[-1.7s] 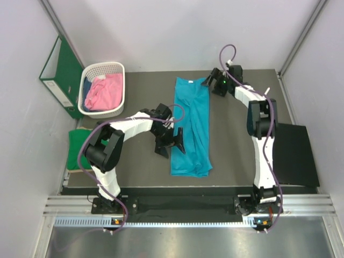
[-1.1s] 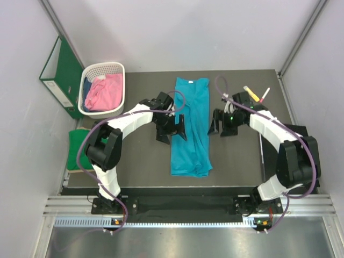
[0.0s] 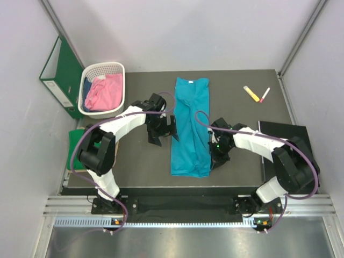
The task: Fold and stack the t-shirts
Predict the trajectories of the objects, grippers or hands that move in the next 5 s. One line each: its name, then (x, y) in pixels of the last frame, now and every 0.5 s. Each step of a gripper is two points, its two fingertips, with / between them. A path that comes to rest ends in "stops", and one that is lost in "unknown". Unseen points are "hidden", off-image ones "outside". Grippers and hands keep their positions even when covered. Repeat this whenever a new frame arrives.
teal t-shirt: (191, 128) (191, 128) (191, 128) (191, 128) (191, 128) (191, 128) (191, 128) (191, 128) (191, 128) (191, 125) (192, 118)
robot's left gripper: (162, 145)/(178, 140) (161, 145)/(178, 141) (159, 146)/(175, 142) (157, 151)/(174, 147) (156, 151)/(173, 147) (156, 153)/(173, 149) (160, 168)/(174, 161) (170, 172)/(176, 169) (172, 174)/(176, 172) (173, 171)/(173, 171) (179, 147)/(179, 147)
robot's right gripper: (212, 168)/(212, 168) (203, 158)/(203, 158) (189, 172)/(204, 167) (201, 160)/(201, 160) (197, 166)/(197, 166) (196, 166)/(197, 166) (211, 159)/(219, 160) (210, 174)/(218, 177) (207, 175)/(211, 177) (208, 172)/(208, 172) (206, 146)/(206, 146)

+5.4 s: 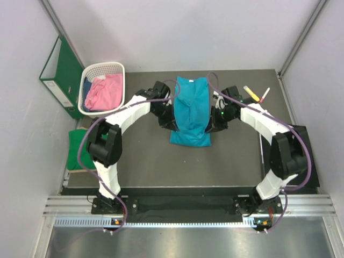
teal t-shirt: (191, 112) (191, 109) (191, 109) (191, 109) (192, 109) (192, 115) (191, 122) (191, 112) (189, 108) (189, 102) (189, 100)
robot's left gripper: (178, 131)/(178, 131) (178, 114)/(179, 114) (163, 119)/(177, 112) (164, 136)/(174, 130) (174, 134)/(175, 133) (173, 142)/(173, 142) (178, 136)/(178, 136) (177, 112)/(177, 112) (176, 98)/(176, 98) (176, 86)/(176, 86) (170, 91)/(176, 80)
robot's right gripper: (206, 131)/(206, 131) (205, 114)/(205, 114) (206, 112)/(221, 116) (206, 135)/(218, 141) (206, 137)/(208, 138) (209, 144)/(209, 144) (211, 143)/(211, 143) (205, 111)/(206, 111) (201, 102)/(201, 102) (202, 88)/(202, 88) (199, 86)/(209, 93)

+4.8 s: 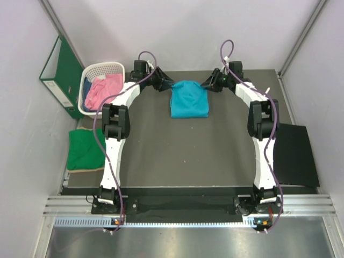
teal t-shirt: (189, 99) (189, 100) (190, 101) (189, 104) (183, 119) (177, 134) (170, 141) (170, 141) (170, 141) (170, 141) (155, 143)
robot's left gripper: (172, 86)/(175, 82) (169, 92)/(175, 81) (168, 109)/(177, 102) (176, 115)/(176, 115) (173, 118)/(173, 118) (163, 151)/(163, 151) (146, 154)/(160, 150) (140, 149)/(157, 145) (147, 150)/(161, 146) (157, 146)/(157, 146) (144, 148)/(144, 148)
robot's right gripper: (201, 86)/(204, 88) (204, 84)/(214, 92) (209, 98)/(220, 106) (213, 100)/(224, 108) (216, 102)/(227, 110) (216, 106)/(227, 114) (216, 114)/(227, 122) stops

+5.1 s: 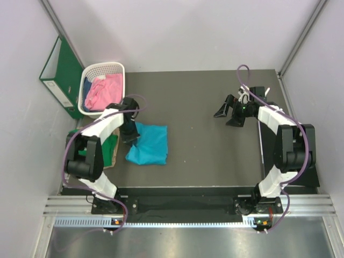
teal t-shirt: (149, 144) (122, 139) (107, 140) (100, 141) (93, 142) (91, 143) stops
robot's left gripper: (134, 147)/(134, 147) (109, 138)/(109, 138) (94, 141)/(94, 141) (86, 143)/(86, 143) (75, 146)/(75, 146) (66, 150)/(80, 145) (68, 134)/(85, 123) (124, 139)/(124, 139) (130, 142)/(130, 142) (132, 143)/(132, 143) (124, 134)/(124, 134)
robot's right gripper: (215, 116)/(226, 124) (213, 116)/(224, 124) (212, 117)/(223, 125) (211, 118)/(222, 126) (210, 119)/(221, 127) (210, 120)/(221, 128) stops

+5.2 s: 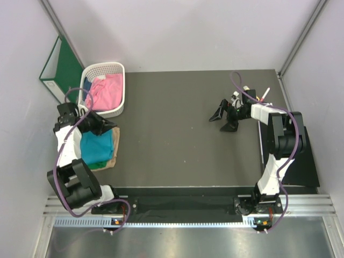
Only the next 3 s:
robot's left gripper: (116, 124)/(116, 124) (117, 132)/(117, 132) (112, 128)/(112, 128) (128, 153)/(128, 153) (121, 146)/(121, 146) (117, 122)/(123, 117) (137, 106)/(152, 101)
robot's right gripper: (209, 121)/(220, 130) (209, 121)/(219, 130) (209, 121)/(219, 130) (209, 120)/(219, 130) (209, 120)/(218, 129) (209, 119)/(220, 128) (221, 115)/(236, 120)

